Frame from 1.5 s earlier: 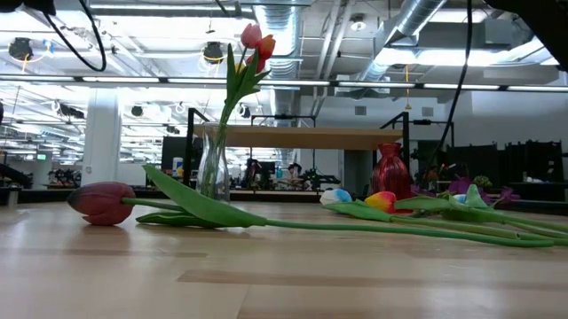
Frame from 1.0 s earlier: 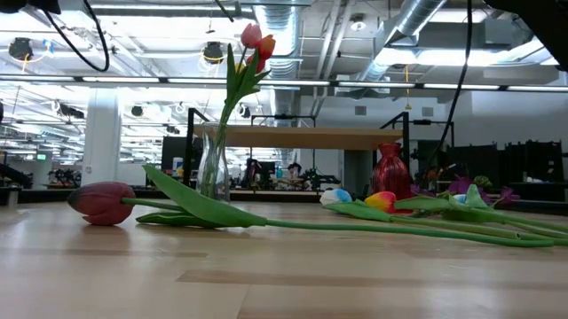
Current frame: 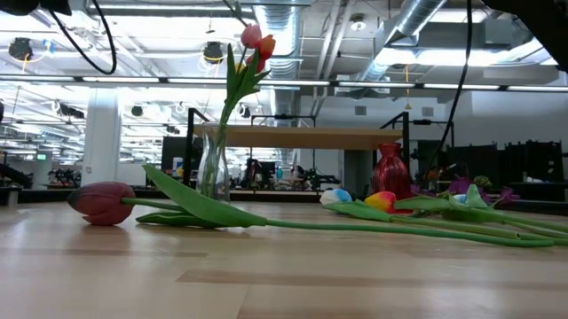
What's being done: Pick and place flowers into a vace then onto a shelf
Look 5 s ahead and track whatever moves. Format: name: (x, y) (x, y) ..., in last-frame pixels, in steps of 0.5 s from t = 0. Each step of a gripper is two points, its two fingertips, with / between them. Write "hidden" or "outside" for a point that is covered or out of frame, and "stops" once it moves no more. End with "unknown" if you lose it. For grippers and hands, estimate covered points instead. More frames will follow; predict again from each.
black tulip: (235, 12) (239, 9) (242, 5) (228, 10) (203, 19) (200, 37) (208, 49) (212, 62) (215, 75) (222, 90) (222, 90)
robot's left gripper: outside outside outside outside outside outside (208, 14)/(208, 14) (213, 28)/(213, 28) (210, 46)/(209, 36) (193, 53)/(194, 39) outside

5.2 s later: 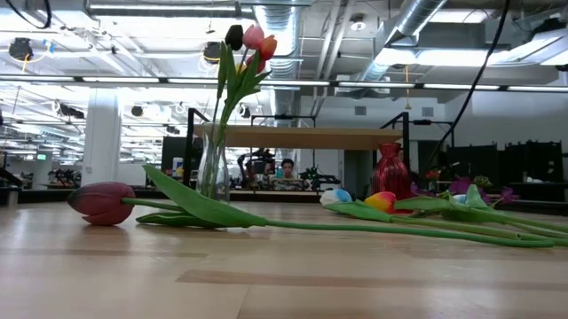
dark red tulip: (229, 213) (229, 213) (229, 213) (229, 213) (242, 214) (236, 165) (293, 88) (404, 13) (236, 67) (218, 52) (211, 47)
robot's right gripper: outside (206, 101)/(240, 107) (187, 159)/(222, 162) (189, 207)/(222, 199) (204, 258)/(223, 248) (200, 215)/(201, 214) outside outside outside outside outside

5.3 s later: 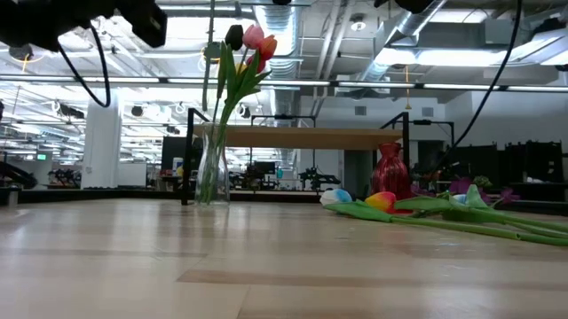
dark red tulip: (209, 46) (220, 34) (221, 43) (222, 45) (222, 48) (223, 52) (222, 56) (219, 63) (220, 74) (217, 82) (214, 83)
robot's left gripper: outside (167, 0)/outside (159, 8)/outside stops
robot's right gripper: outside outside outside outside outside (223, 2)/(223, 2) (218, 1)/(224, 4) (208, 2)/(225, 11) (204, 15)/(222, 23) (202, 31)/(219, 38) (199, 35)/(216, 40)

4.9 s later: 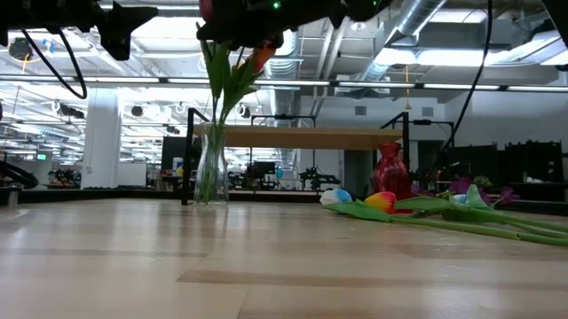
dark red tulip: (214, 83) (212, 84) (208, 85) (199, 87) stops
robot's left gripper: (158, 12)/outside (158, 13)/outside (158, 13)/outside (161, 21)/(154, 1) outside outside outside outside outside outside outside
robot's right gripper: (200, 36)/(217, 41) (206, 41)/(220, 43) (214, 35)/(226, 33) (225, 15)/(238, 6) outside outside (377, 75)/(377, 74) (353, 87)/(353, 87) (389, 102)/(389, 102) (382, 187)/(383, 187) (369, 199)/(375, 199)

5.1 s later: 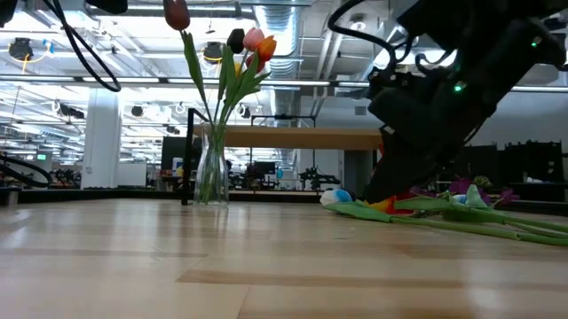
white and blue tulip: (395, 217) (397, 217) (373, 215) (351, 132) (343, 77) (359, 64) (374, 51) (368, 39) (331, 30) (306, 25) (291, 26)
robot's right gripper: (368, 200)/(374, 200) (371, 220)/(376, 218) (369, 232)/(370, 232) (336, 183)/(336, 183) (360, 52)/(360, 52) (388, 8)/(388, 8) (373, 40)/(373, 40) outside outside outside outside

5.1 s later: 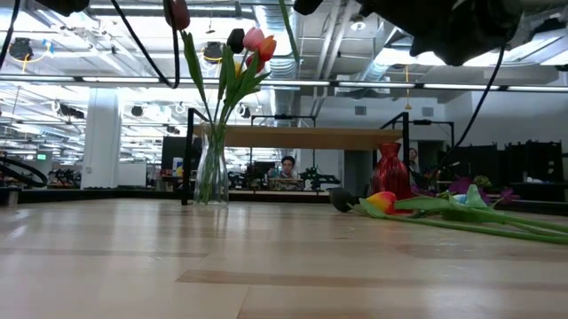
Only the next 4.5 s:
white and blue tulip: (288, 27) (287, 28) (285, 32) (282, 37) (288, 35) (282, 41) (280, 43) hidden (390, 27) (390, 41)
robot's right gripper: outside outside outside (237, 29)/(240, 37) outside outside outside outside outside (384, 21)/(384, 21)

